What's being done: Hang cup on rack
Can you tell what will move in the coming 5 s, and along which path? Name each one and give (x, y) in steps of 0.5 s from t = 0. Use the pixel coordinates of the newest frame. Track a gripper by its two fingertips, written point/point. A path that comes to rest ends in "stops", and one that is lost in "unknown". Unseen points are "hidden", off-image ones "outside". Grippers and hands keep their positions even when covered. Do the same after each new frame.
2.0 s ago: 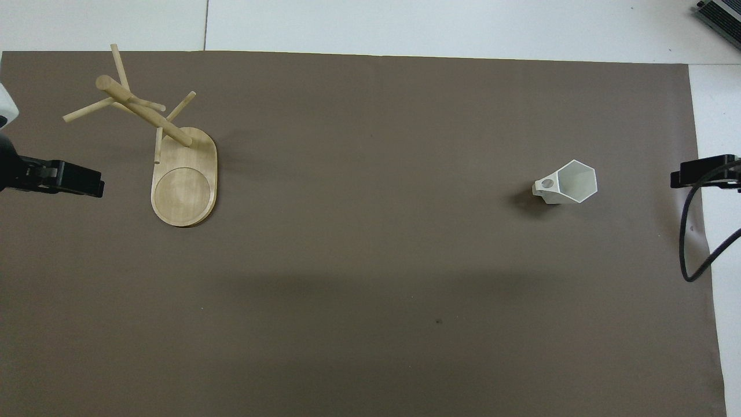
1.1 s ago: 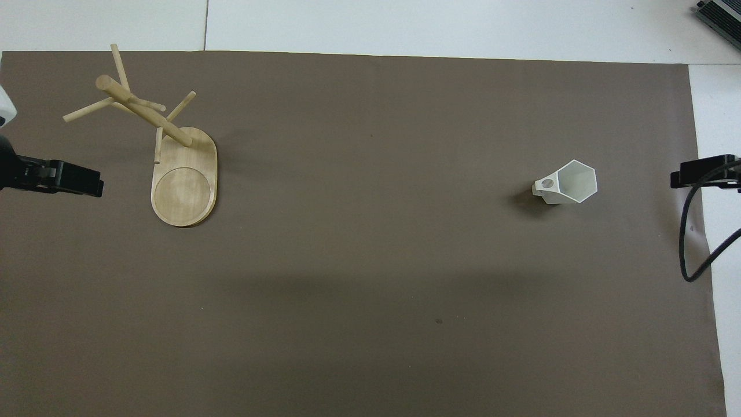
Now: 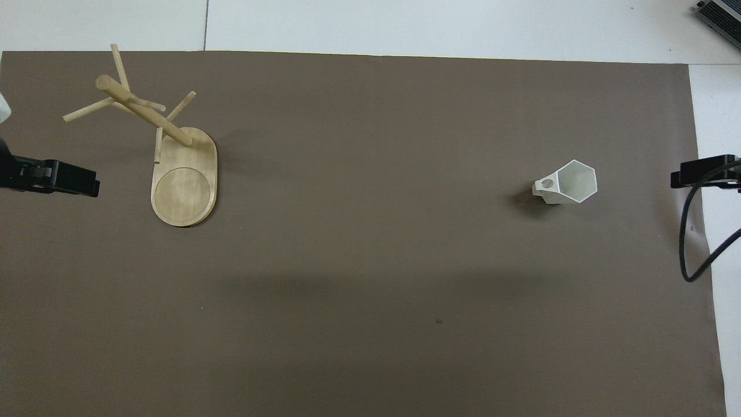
white hexagonal cup: (567, 183) (567, 183) (567, 183) (567, 183) (567, 183) (567, 183) (568, 183) (571, 181) (575, 167) (558, 152) (496, 163)
robot's left gripper: (95, 188)/(26, 183) (95, 188)/(26, 183) (95, 188)/(26, 183) (95, 188)/(26, 183) (95, 188)/(26, 183) (95, 188)/(26, 183) (95, 188)/(26, 183) (94, 188)/(25, 184) (87, 188)/(18, 184) (107, 206)/(41, 201) (159, 214)/(101, 207)
robot's right gripper: (739, 184)/(676, 180) (714, 187)/(654, 183) (662, 180)/(611, 179) (631, 168)/(587, 170) (616, 175)/(574, 177) (610, 178)/(576, 179) (594, 179)/(587, 179) (591, 179)/(590, 179) (596, 162)/(594, 162) (591, 147)/(590, 147) (527, 156)/(526, 156)

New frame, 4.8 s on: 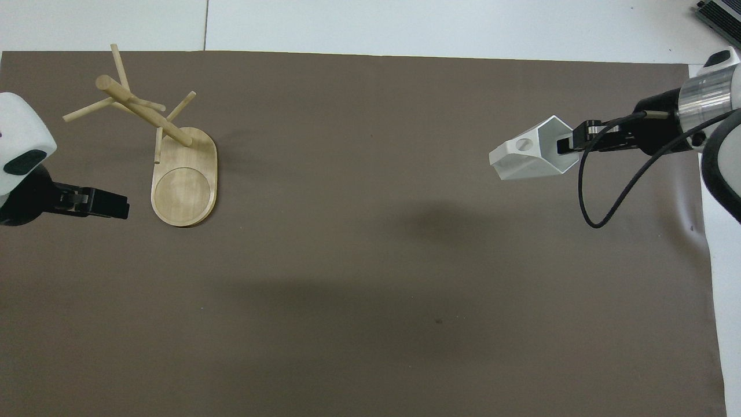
white hexagonal cup: (537, 151) (450, 176) (385, 199) (314, 208) (275, 204) (272, 200) stops
robot's left gripper: (127, 210)/(64, 204) (187, 219)/(134, 208) (232, 237)/(188, 205) (240, 262)/(215, 212) (232, 275)/(216, 222) (236, 262)/(219, 211) (258, 248)/(239, 195) (272, 249)/(255, 193) (267, 246)/(250, 188) stops
robot's right gripper: (564, 146)/(562, 146) (481, 163)/(480, 163) (405, 193)/(404, 193) (325, 197)/(323, 197) (310, 197)/(309, 197) (307, 191)/(305, 191) stops

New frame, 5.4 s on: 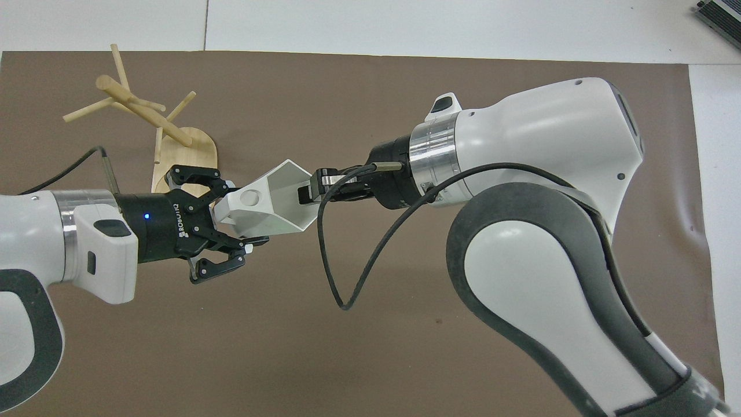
white hexagonal cup: (269, 203) (269, 202) (270, 201) (270, 200) (266, 200) (247, 191) (241, 176) (236, 150) (215, 127) (197, 123) (185, 122)
robot's left gripper: (265, 235)/(253, 194) (266, 236)/(254, 196) (269, 237)/(255, 198) (268, 237)/(254, 198) (247, 233)/(231, 197) (249, 230)/(225, 199) (238, 204)/(209, 177) (242, 176)/(211, 157) (226, 163)/(195, 151) (210, 156)/(179, 149) (208, 152)/(179, 151)
robot's right gripper: (304, 197)/(303, 197) (305, 196)/(303, 196) (309, 190)/(299, 190) (324, 188)/(289, 187) (365, 165)/(320, 161) (482, 118)/(432, 125) (608, 107)/(558, 121) (669, 116)/(611, 131) (696, 134)/(635, 142) outside/(678, 156) outside/(683, 173)

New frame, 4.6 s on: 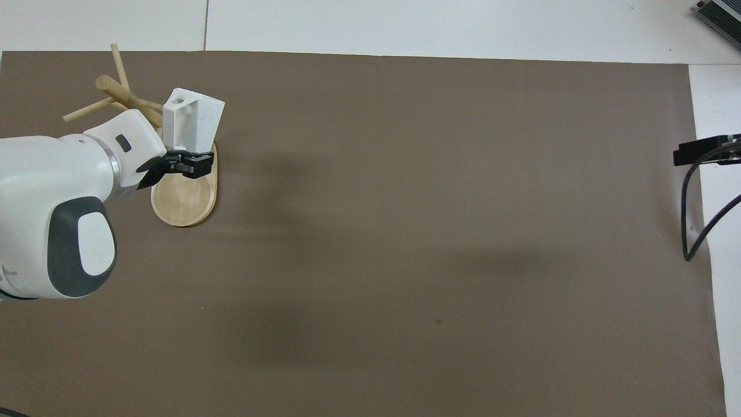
white hexagonal cup: (192, 122) (183, 122) (175, 120) (169, 117) stops
robot's left gripper: (209, 154)/(179, 149) (209, 151)/(180, 151) (200, 146)/(172, 150) (200, 142)/(174, 148) (197, 138)/(170, 145) (191, 134)/(149, 139) (155, 158)/(104, 155) (127, 209)/(67, 203) (100, 200)/(32, 193) stops
robot's right gripper: outside/(685, 162) (740, 172)/(677, 174) (737, 173)/(675, 175) stops

